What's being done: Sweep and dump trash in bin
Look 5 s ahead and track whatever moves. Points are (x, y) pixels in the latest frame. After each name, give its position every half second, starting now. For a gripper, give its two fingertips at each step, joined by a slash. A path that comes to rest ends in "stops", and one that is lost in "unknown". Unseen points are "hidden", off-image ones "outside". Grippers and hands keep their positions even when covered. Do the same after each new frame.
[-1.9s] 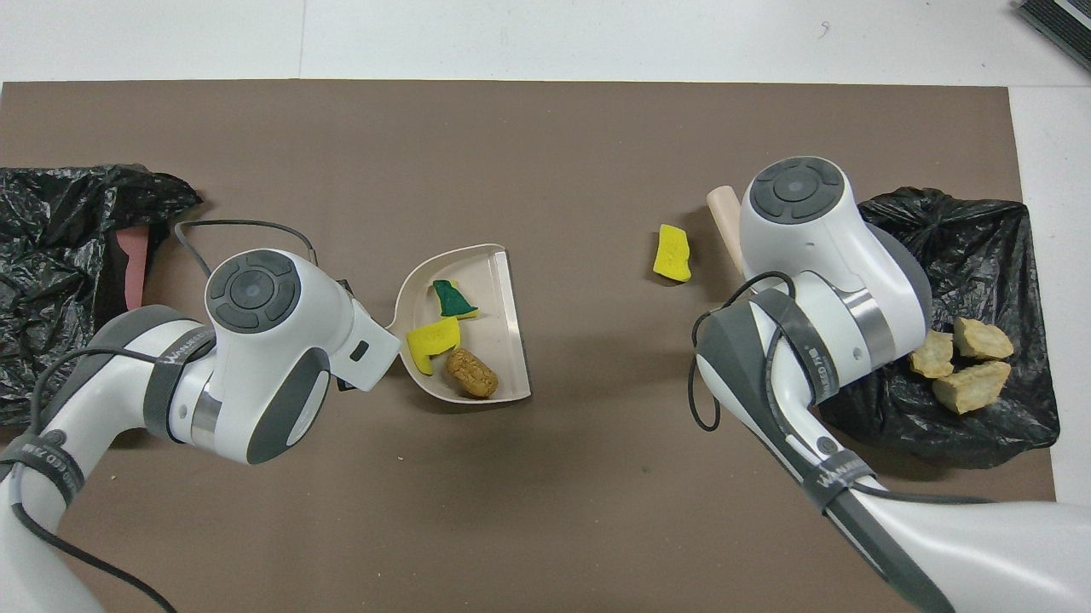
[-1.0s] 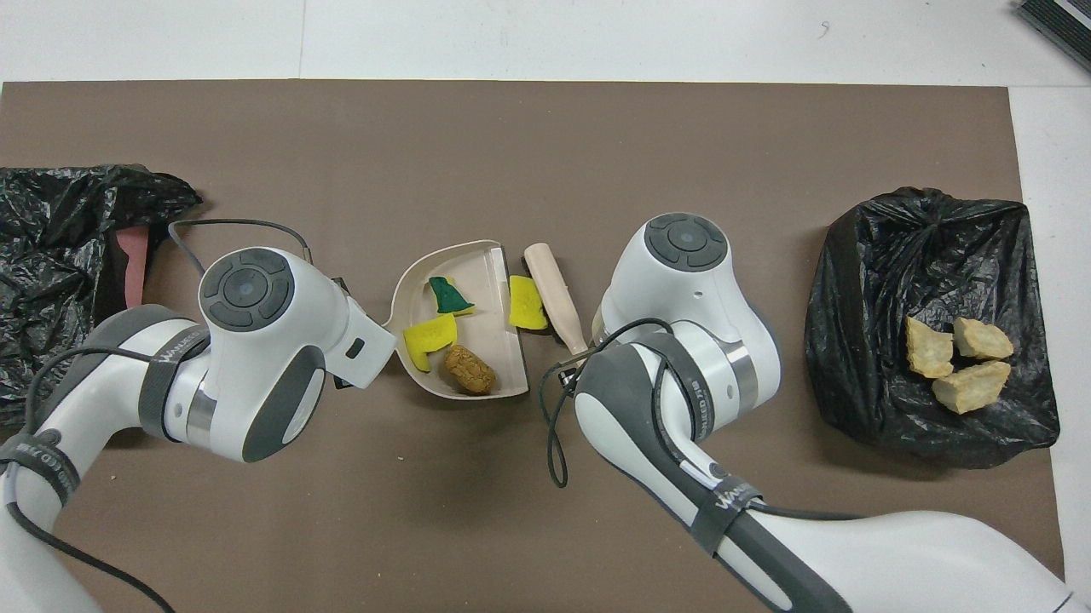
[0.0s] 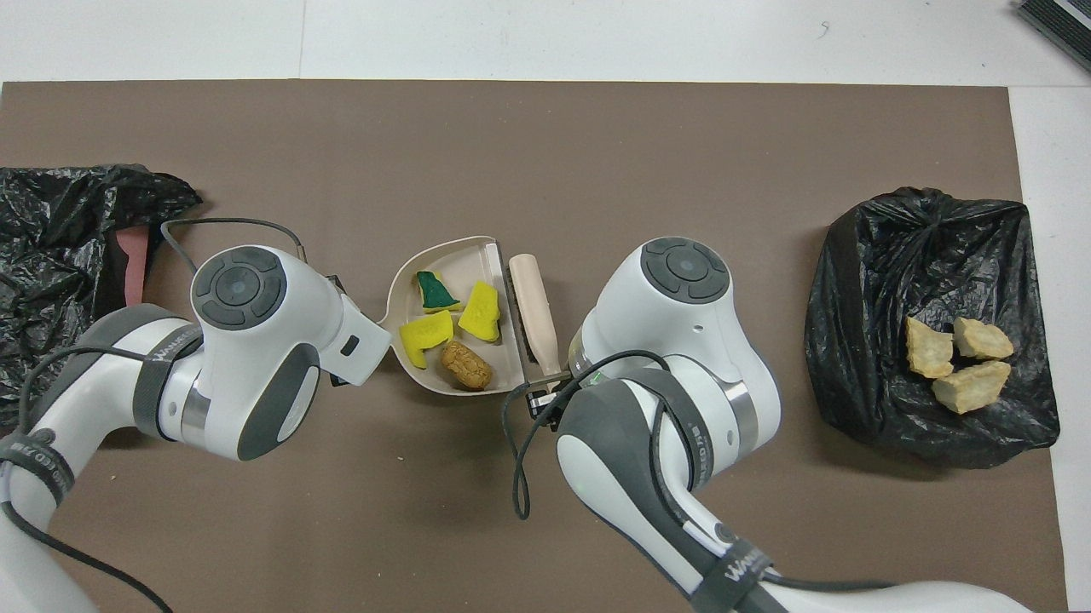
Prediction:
beige dustpan: (438, 320) (434, 317) (387, 304) (261, 294) (105, 306) (80, 306) (11, 303) (2, 320) (2, 324) hidden hidden
beige hand brush: (547, 354) (544, 405) (530, 490) (523, 508) stops
yellow sponge chunk: (481, 312) (477, 309) (432, 297) (311, 287) (158, 300) (135, 300) (9, 303) (1, 319) (0, 320) hidden hidden
L-shaped yellow sponge piece: (425, 335) (421, 333) (375, 321) (251, 310) (97, 325) (72, 327) hidden hidden hidden (2, 317) (2, 311)
green and yellow sponge piece: (435, 289) (431, 287) (386, 274) (263, 261) (107, 271) (80, 272) hidden hidden hidden hidden hidden
brown nugget: (465, 364) (462, 362) (417, 350) (296, 343) (146, 358) (123, 358) (9, 364) hidden hidden (13, 361) (26, 352)
robot's left gripper: (354, 346)/(350, 326) (353, 346)/(349, 326) (300, 326)/(296, 306) (131, 326)/(127, 303) outside outside outside outside outside outside outside
robot's right gripper: (594, 454)/(574, 455) (549, 540)/(527, 539) (543, 581)/(523, 581) (534, 579)/(515, 579) (546, 578)/(503, 581) (566, 527)/(499, 529) (612, 432)/(543, 427) (668, 375)/(595, 368) (812, 295)/(732, 291) (943, 283)/(858, 280) (1011, 303)/(915, 296)

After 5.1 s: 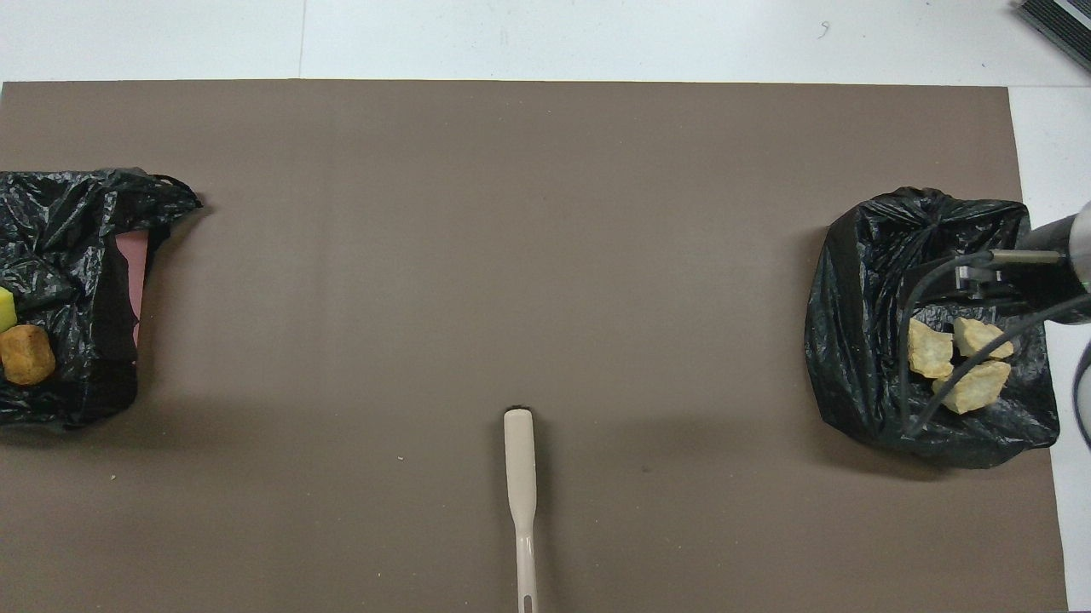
beige dustpan: hidden hidden hidden hidden hidden (294, 243) (401, 219) (454, 215) (476, 225) (494, 235) (494, 235)
robot's left gripper: outside outside outside outside (97, 316)/(82, 297) (296, 299)/(276, 289) (417, 287)/(395, 284) (463, 289)/(442, 289) (492, 307)/(471, 306) (500, 297)/(449, 295) (409, 254)/(341, 253)
robot's right gripper: (1024, 305)/(927, 297) (1060, 315)/(962, 302) (1088, 332)/(990, 315) (1084, 325)/(985, 312) outside/(996, 306) stops

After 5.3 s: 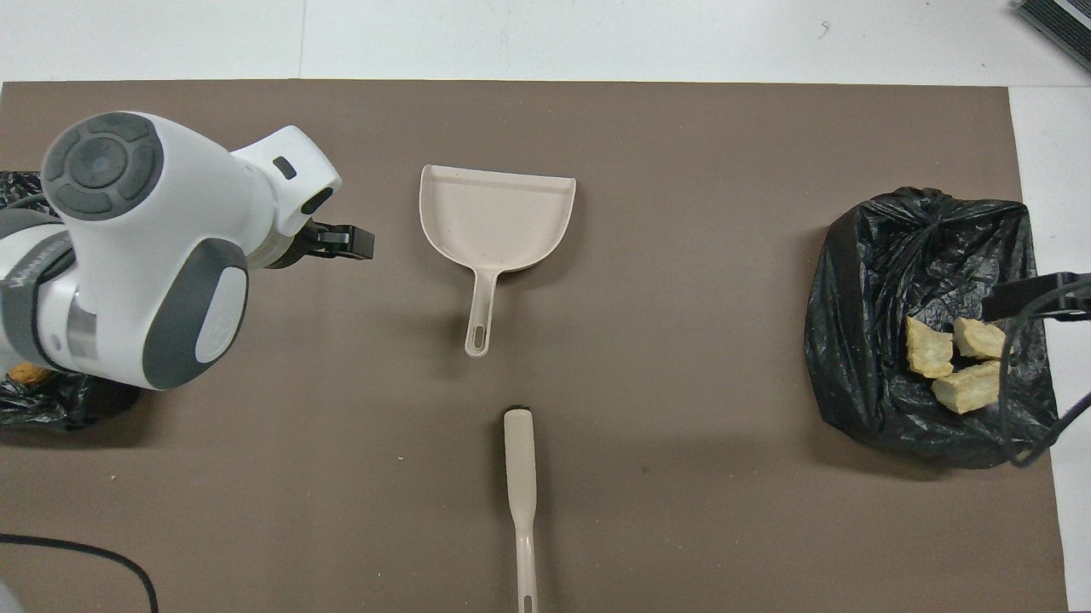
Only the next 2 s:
robot's left gripper: (354, 249)/(281, 244) (221, 242)/(134, 233) (155, 253)/(61, 239) (123, 266)/(25, 253) (89, 270)/outside

